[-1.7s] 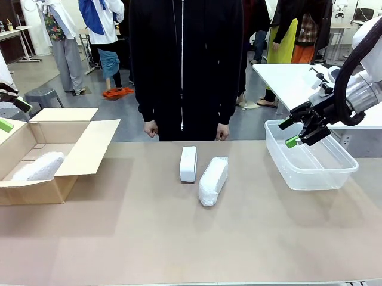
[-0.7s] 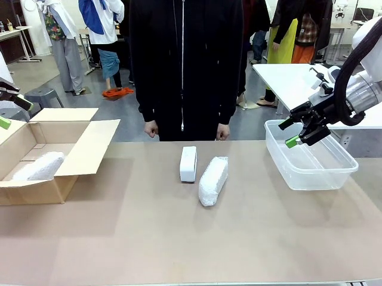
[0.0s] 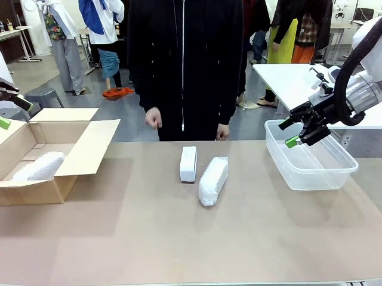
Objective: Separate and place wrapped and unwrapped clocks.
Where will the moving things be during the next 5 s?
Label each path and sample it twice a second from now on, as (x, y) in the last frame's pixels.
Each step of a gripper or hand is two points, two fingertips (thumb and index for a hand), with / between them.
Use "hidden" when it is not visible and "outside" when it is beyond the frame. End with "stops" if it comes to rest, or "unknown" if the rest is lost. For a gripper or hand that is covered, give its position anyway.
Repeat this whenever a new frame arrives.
hand on the left: (161, 126)/(156, 128) (172, 120)/(169, 130) (181, 116)/(180, 132) (180, 115)/(179, 132) (179, 115)/(179, 132) stops
robot's right gripper: (280, 128)/(287, 145) (280, 128)/(287, 145) (280, 128)/(287, 145) (280, 128)/(287, 145) (280, 128)/(287, 145) (280, 128)/(287, 145) (280, 128)/(287, 145) (276, 125)/(283, 143) (265, 116)/(275, 137) (245, 109)/(260, 131) (223, 120)/(244, 141)

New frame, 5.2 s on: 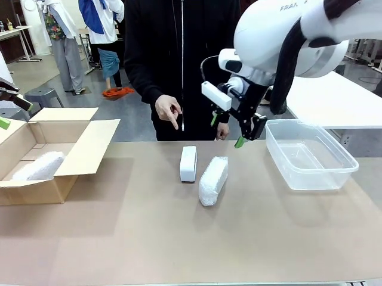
robot's right gripper: (214, 126)/(236, 146) (196, 136)/(218, 156) (192, 145)/(215, 163) (191, 146)/(214, 162) (191, 146)/(214, 162) (189, 143)/(212, 160) (169, 135)/(191, 149) (166, 141)/(188, 151) (173, 141)/(194, 148) (170, 149)/(192, 156) (173, 155)/(194, 161)

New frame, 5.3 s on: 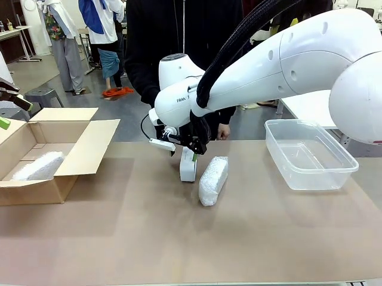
white digital clock: (189, 164) (189, 164) (189, 164) (189, 164) (192, 165) (194, 162) (202, 158) (206, 155) (209, 150) (211, 146) (211, 146)
bubble-wrapped clock: (213, 181) (213, 181) (213, 181) (213, 181) (213, 181) (213, 181) (213, 181) (222, 184) (228, 187) (233, 191) (233, 191)
hand on the left: (176, 113)/(176, 130) (176, 113)/(176, 130) (176, 113)/(176, 130) (175, 113)/(175, 130) (174, 113)/(174, 128) (171, 99)/(168, 111) (157, 120)/(152, 124) (156, 135)/(152, 137) stops
robot's right gripper: (173, 154)/(194, 161) (177, 156)/(199, 162) (180, 160)/(201, 167) (184, 162)/(194, 165) (191, 164)/(191, 164) (189, 160)/(196, 162) (198, 156)/(203, 158) (202, 152)/(206, 155) (203, 139)/(209, 147) (207, 142)/(212, 148) (206, 141)/(211, 148)

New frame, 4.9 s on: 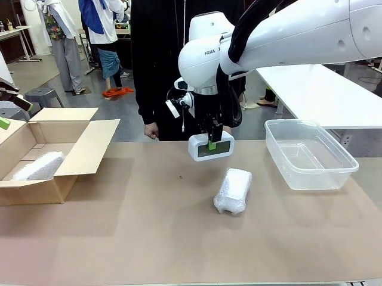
white digital clock: (211, 146) (211, 146) (211, 146) (211, 146) (211, 146) (214, 144) (222, 138) (232, 133) (250, 130) (267, 128) (281, 129)
robot's right gripper: (206, 141)/(211, 148) (206, 141)/(211, 149) (206, 141)/(211, 149) (206, 141)/(211, 149) (206, 141)/(211, 149) (207, 140)/(212, 148) (218, 131)/(217, 139) (232, 127)/(228, 133) (252, 124)/(246, 129) (269, 124)/(262, 128) (284, 122)/(275, 125)

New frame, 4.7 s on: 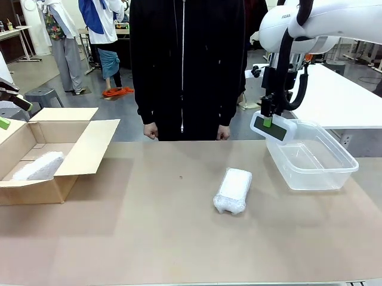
white digital clock: (273, 127) (287, 130) (298, 138) (302, 148) (301, 156) (304, 161) stops
robot's right gripper: (276, 123)/(268, 126) (288, 125)/(279, 127) (302, 134)/(291, 135) (307, 145)/(294, 146) (305, 152)/(292, 152) (305, 158)/(292, 159) (313, 154)/(291, 156) (314, 145)/(291, 148) (322, 130)/(298, 135) stops

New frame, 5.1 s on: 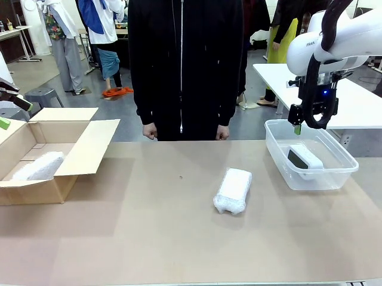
robot's right gripper: (322, 128)/(298, 133) (322, 128)/(298, 133) (322, 128)/(298, 133) (322, 125)/(298, 130) (323, 117)/(301, 123) (313, 123)/(304, 127) (312, 121)/(315, 126) (325, 115)/(332, 120) (335, 108)/(344, 116) (337, 105)/(348, 115) (338, 106)/(349, 116)

